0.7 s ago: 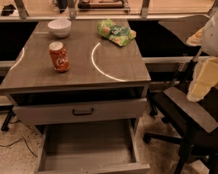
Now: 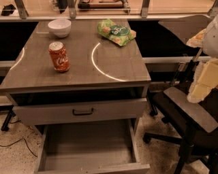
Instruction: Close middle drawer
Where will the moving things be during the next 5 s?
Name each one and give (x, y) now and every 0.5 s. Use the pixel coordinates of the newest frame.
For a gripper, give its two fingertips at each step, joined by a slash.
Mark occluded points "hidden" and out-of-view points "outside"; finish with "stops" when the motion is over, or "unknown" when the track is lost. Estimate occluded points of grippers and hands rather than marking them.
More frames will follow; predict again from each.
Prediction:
robot gripper: (187, 43)/(192, 100) (182, 69)/(190, 124) (169, 91)/(178, 145) (157, 106)/(167, 158) (149, 111)/(159, 161) (137, 119)/(148, 165) (131, 127)/(141, 171) (130, 136)/(143, 173) (128, 140)/(141, 173) (127, 144)/(135, 173) (125, 152)/(127, 173)

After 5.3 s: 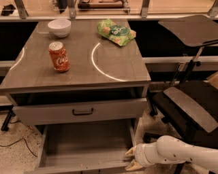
grey drawer with black handle: (88, 148) (88, 143) (88, 142) (88, 141) (88, 140) (88, 139) (88, 139) (88, 135) (88, 134) (88, 131) (88, 130)
robot gripper: (125, 156)/(126, 169) (122, 149)/(122, 154) (120, 145)/(121, 149) (122, 148)/(123, 152) (124, 151)/(124, 155) (125, 153)/(125, 156) (123, 151)/(124, 154) (122, 147)/(122, 150) (119, 139)/(119, 142) (118, 135)/(118, 138) (117, 133)/(118, 135)

